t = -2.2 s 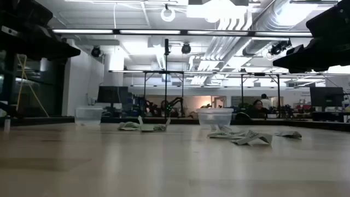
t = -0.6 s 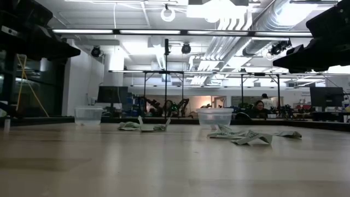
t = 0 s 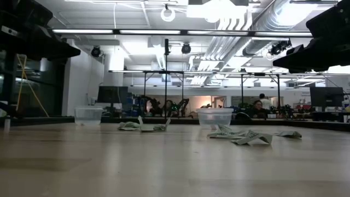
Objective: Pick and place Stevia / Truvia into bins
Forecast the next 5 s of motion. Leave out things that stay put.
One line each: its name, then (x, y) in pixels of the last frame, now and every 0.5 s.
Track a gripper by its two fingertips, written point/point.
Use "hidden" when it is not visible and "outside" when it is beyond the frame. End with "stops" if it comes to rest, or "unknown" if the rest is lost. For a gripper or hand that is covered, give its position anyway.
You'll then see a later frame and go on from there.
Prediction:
green and white sweetener packet: (288, 135) (288, 135) (288, 135) (288, 135) (288, 135) (288, 135) (288, 135) (286, 134) (247, 107) (220, 98) (217, 111)
robot's left gripper: (80, 54)/(75, 52) (80, 54)/(75, 52) (80, 53)/(76, 51) (80, 54)/(75, 52) (83, 40)/(79, 37) (82, 43)/(78, 39) (84, 44)/(81, 40) stops
robot's right gripper: (278, 63)/(275, 64) (278, 63)/(275, 64) (275, 63)/(272, 63) (265, 39)/(265, 42) (251, 51)/(248, 56) (270, 90)/(263, 97) (294, 125)/(282, 128) (290, 133)/(281, 133) (248, 109)/(247, 109) (219, 90)/(220, 90) (218, 92)/(219, 93)

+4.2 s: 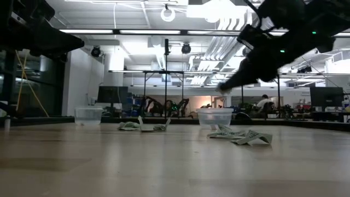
green and white sweetener packet: (222, 89) (219, 103) (216, 117) (214, 125) stops
green and white sweetener packet: (224, 130) (224, 130) (224, 130) (224, 130) (224, 130) (222, 127) (213, 116) (204, 104) (209, 101) (211, 105) (214, 124)
robot's right gripper: (222, 87)/(222, 87) (220, 93)/(220, 93) (215, 88)/(218, 89) (225, 86)/(218, 88) (225, 120)/(220, 120) (227, 124)/(221, 124) (225, 125)/(223, 125) (211, 103)/(211, 103) (210, 90)/(210, 90) (210, 93)/(210, 93) (201, 80)/(200, 82)

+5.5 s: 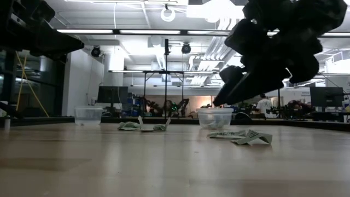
green and white sweetener packet: (226, 135) (226, 135) (221, 135) (220, 121) (218, 106) (217, 104) (215, 121) stops
green and white sweetener packet: (253, 138) (253, 138) (253, 138) (253, 138) (253, 138) (253, 138) (253, 138) (253, 138) (253, 138) (231, 115) (209, 91)
robot's right gripper: (228, 102)/(217, 103) (237, 122)/(226, 122) (234, 136)/(226, 134) (216, 121)/(215, 121) (217, 82)/(217, 82) (221, 99)/(222, 98) (216, 64)/(209, 69) (255, 77)/(236, 83) (266, 134)/(244, 131) (260, 137)/(245, 134) (208, 89)/(208, 88)

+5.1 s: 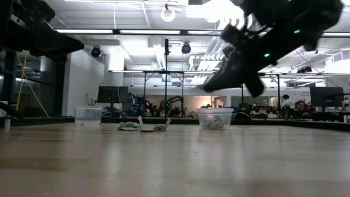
green and white sweetener packet: (205, 86) (208, 102) (212, 117) (213, 123) stops
robot's left gripper: (84, 48)/(80, 45) (83, 49)/(80, 46) (83, 50)/(80, 47) (83, 51)/(79, 48) (84, 49)/(81, 47) (107, 31)/(99, 18) (146, 63)/(149, 55) (139, 84)/(150, 72) (131, 113)/(145, 107) (138, 115)/(153, 109) (137, 130)/(152, 125)
robot's right gripper: (206, 88)/(206, 88) (211, 102)/(211, 101) (227, 76)/(227, 79) (263, 47)/(260, 50) (269, 62)/(267, 63) (269, 65)/(267, 66) (268, 66)/(266, 67) (268, 66)/(266, 67) (268, 66)/(266, 67) stops

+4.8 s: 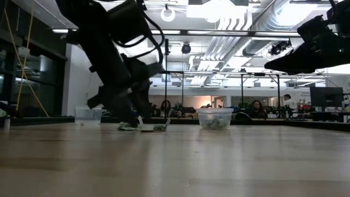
folded sweetener packet: (145, 126) (145, 126) (153, 117) (118, 94) (102, 87) (97, 95) (91, 112) (89, 121) stops
robot's left gripper: (137, 127)/(152, 122) (139, 130)/(149, 127) (149, 119)/(151, 119) (113, 82)/(114, 83) (96, 82)/(97, 83) (95, 93)/(96, 94) (89, 95)/(91, 97) (93, 94)/(97, 98) (140, 107)/(140, 109) (134, 117)/(134, 119) (134, 122)/(132, 123)

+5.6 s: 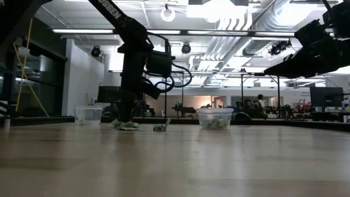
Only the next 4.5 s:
crumpled green sweetener packet: (120, 124) (111, 113) (102, 103) (93, 97) (85, 106) (83, 121) stops
robot's left gripper: (129, 127)/(126, 129) (119, 123)/(118, 124) (109, 105)/(108, 105) (100, 99)/(99, 100) (92, 104)/(91, 105) (105, 100)/(104, 103) (151, 100)/(146, 101) (147, 110)/(139, 115) (136, 122)/(128, 129) (137, 125)/(132, 129)

